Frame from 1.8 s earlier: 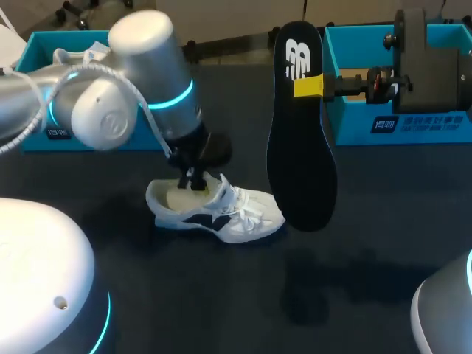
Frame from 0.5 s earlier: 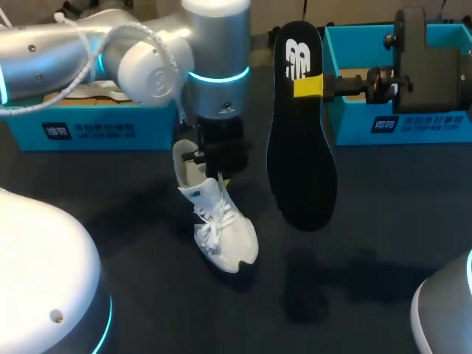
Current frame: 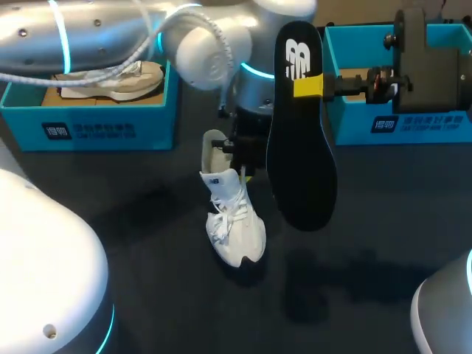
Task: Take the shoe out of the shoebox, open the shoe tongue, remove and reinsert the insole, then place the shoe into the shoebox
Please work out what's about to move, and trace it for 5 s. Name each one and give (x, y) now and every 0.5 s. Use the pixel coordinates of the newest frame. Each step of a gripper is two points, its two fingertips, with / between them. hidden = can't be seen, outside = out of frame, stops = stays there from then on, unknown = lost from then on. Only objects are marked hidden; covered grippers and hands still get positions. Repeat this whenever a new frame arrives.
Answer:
white sneaker: (232, 204) (242, 209) (242, 213) (242, 217) (243, 221) stops
black and blue insole: (301, 131) (301, 131) (301, 131) (301, 131) (301, 131) (304, 127) (325, 110) (355, 110) (356, 112) (341, 107) (333, 101)
robot's left gripper: (239, 183)/(237, 183) (250, 191)/(248, 190) (252, 202)/(250, 202) (262, 206)/(246, 203) (288, 179)/(251, 177) (295, 135)/(254, 140) (289, 116)/(247, 126) (289, 115)/(247, 127) (288, 73)/(252, 100) (282, 55)/(254, 92) (280, 36)/(265, 78)
robot's right gripper: (295, 90)/(295, 90) (295, 90)/(295, 90) (295, 90)/(295, 90) (295, 90)/(295, 90) (295, 90)/(295, 90) (296, 88)/(296, 88) (328, 61)/(328, 61) (359, 68)/(359, 69) (356, 67)/(355, 68) (339, 65)/(339, 66) (339, 61)/(339, 62)

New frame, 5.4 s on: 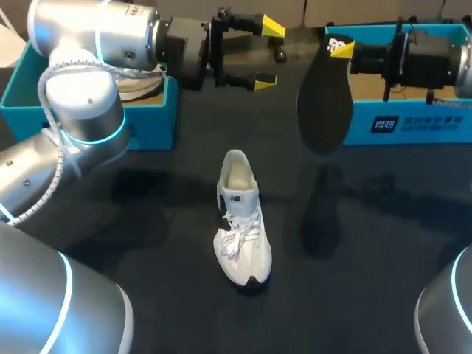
black and blue insole: (327, 96) (318, 87) (309, 78) (301, 71) (294, 68) (288, 66) (285, 66) (285, 66) (285, 65) (280, 60) (276, 56)
robot's left gripper: (284, 36)/(277, 78) (290, 37)/(287, 76) (294, 38)/(292, 75) (299, 54)/(298, 66) (296, 57)/(296, 60) (283, 61)/(283, 63) (280, 61)/(280, 63) (280, 61)/(280, 63) (280, 64)/(280, 66) (273, 57)/(273, 60) (270, 52)/(271, 55)
robot's right gripper: (331, 55)/(331, 56) (318, 36)/(318, 38) (301, 39)/(301, 41) (295, 38)/(295, 39) (296, 33)/(297, 47) (320, 46)/(318, 84) (339, 49)/(336, 85) (347, 58)/(343, 93) (359, 58)/(354, 93) stops

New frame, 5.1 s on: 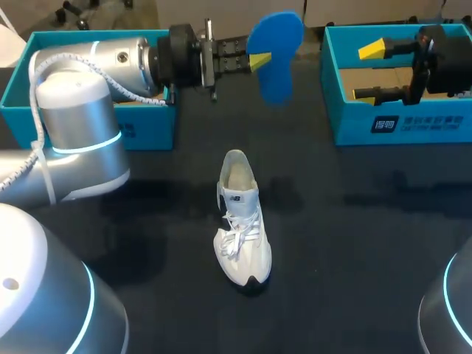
black and blue insole: (275, 55) (275, 60) (275, 65) (274, 74) (272, 83) (271, 80) (270, 79) (271, 79) (273, 83) stops
robot's left gripper: (270, 51)/(271, 54) (273, 55)/(274, 57) (272, 55)/(272, 55) (270, 58)/(270, 57) (269, 63)/(268, 61) (267, 59)/(267, 56) (265, 53)/(265, 50) (266, 59)/(266, 57) (267, 63)/(266, 61) stops
robot's right gripper: (358, 58)/(354, 93) (358, 58)/(354, 93) (358, 58)/(354, 93) (359, 58)/(354, 93) (359, 58)/(354, 93) (358, 58)/(354, 93) (358, 58)/(354, 93) (342, 52)/(342, 85) (318, 35)/(334, 68) (302, 29)/(330, 59) (296, 28)/(330, 56)

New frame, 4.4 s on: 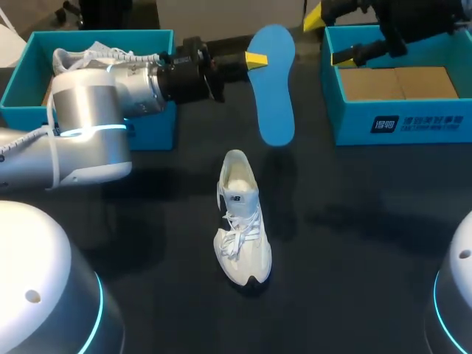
robot's right gripper: (305, 29)/(330, 59) (296, 28)/(330, 56) (287, 44)/(324, 70) (260, 37)/(304, 57) (256, 43)/(306, 52) (257, 49)/(308, 56) (251, 47)/(302, 52) (251, 47)/(303, 52) (251, 47)/(302, 52) (250, 47)/(302, 52) (272, 48)/(324, 54)

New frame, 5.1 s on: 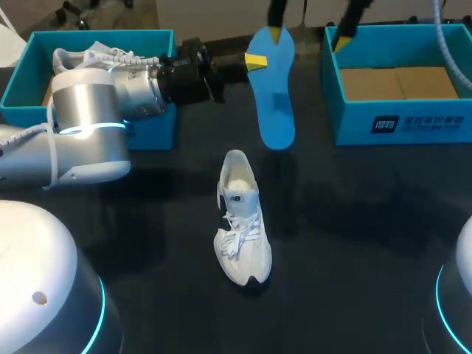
black and blue insole: (274, 86) (274, 86) (274, 86) (274, 86) (274, 86) (272, 84) (269, 81) (260, 68) (250, 56) (243, 55) (237, 58)
robot's left gripper: (267, 64)/(266, 62) (267, 64)/(266, 62) (267, 64)/(266, 62) (267, 64)/(266, 62) (267, 64)/(266, 62) (267, 64)/(266, 62) (261, 62)/(261, 61) (249, 53)/(248, 53) (242, 53)/(242, 55) (241, 52)/(240, 54) (234, 54)/(234, 57)
robot's right gripper: (279, 43)/(331, 50) (312, 43)/(359, 55) (334, 55)/(370, 73) (345, 65)/(366, 87) (353, 67)/(359, 92) (350, 72)/(352, 99) stops

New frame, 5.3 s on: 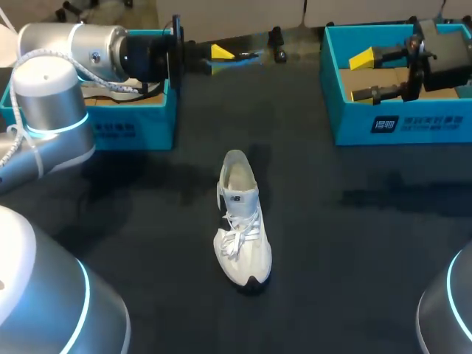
black and blue insole: (233, 60) (237, 65) (237, 59) (242, 61) (258, 60) (272, 59) (285, 58) (292, 58) (297, 56) (294, 58) (294, 58)
robot's left gripper: (232, 59)/(232, 62) (232, 65)/(232, 67) (233, 67)/(233, 68) (237, 67)/(237, 69) (253, 69)/(253, 70) (268, 66)/(268, 67) (280, 65)/(280, 67) (287, 64)/(287, 65) (293, 61)/(293, 63) (290, 62)/(290, 63) (289, 60)/(288, 65)
robot's right gripper: (350, 68)/(351, 96) (350, 68)/(351, 96) (350, 68)/(351, 96) (342, 61)/(345, 88) (321, 55)/(326, 77) (305, 63)/(307, 70) (298, 66)/(299, 73) (293, 64)/(296, 75) (292, 64)/(294, 73) (295, 68)/(296, 75) (295, 71)/(295, 73)

